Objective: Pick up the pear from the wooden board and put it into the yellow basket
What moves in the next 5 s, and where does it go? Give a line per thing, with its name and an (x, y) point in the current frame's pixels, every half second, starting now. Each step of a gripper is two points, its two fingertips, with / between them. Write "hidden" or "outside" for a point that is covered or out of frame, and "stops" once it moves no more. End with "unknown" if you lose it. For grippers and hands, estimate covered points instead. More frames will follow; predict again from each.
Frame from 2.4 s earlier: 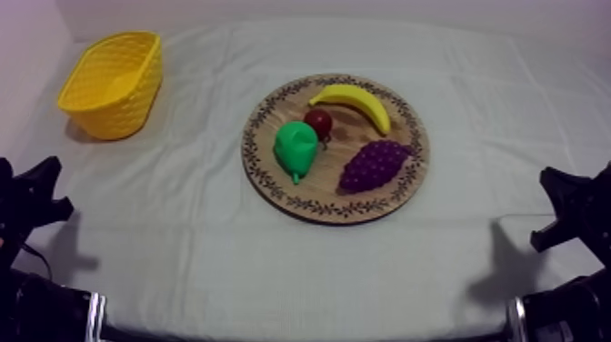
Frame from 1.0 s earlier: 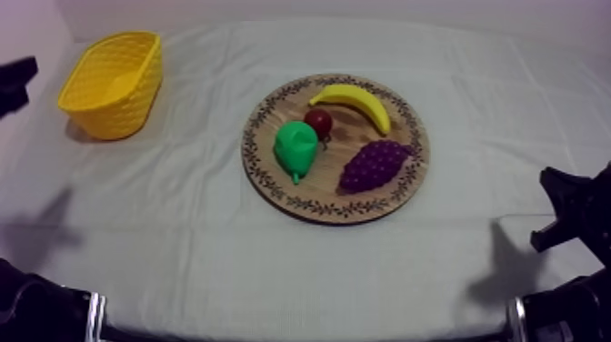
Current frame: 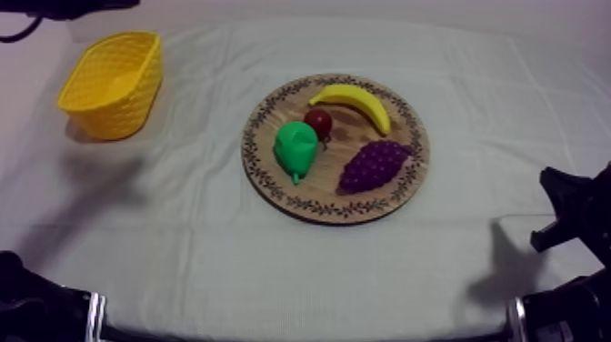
green pear: (296, 149) (296, 149) (296, 149) (296, 149) (296, 149) (296, 149) (296, 149) (296, 149) (290, 137) (238, 55) hidden
left gripper: (110, 0)/(137, 2) (179, 50)/(203, 48) (224, 89)/(256, 83) (234, 112)/(291, 103) (246, 129)/(317, 123) (256, 140)/(324, 142) (260, 148)/(323, 155) (271, 154)/(318, 159) (266, 140)/(313, 144) (213, 64)/(266, 58) outside

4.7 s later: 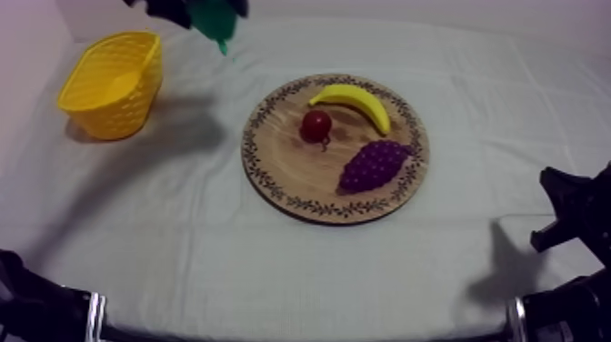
green pear: (213, 16) hidden (104, 10) (111, 38) (118, 63) (122, 77) (118, 78) (114, 79) (119, 78) stops
left gripper: (187, 28)/(243, 16) outside outside (96, 50)/(131, 40) (89, 64)/(127, 52) (60, 52)/(107, 36) outside outside outside (0, 123)/(1, 112) (0, 161)/(45, 143)

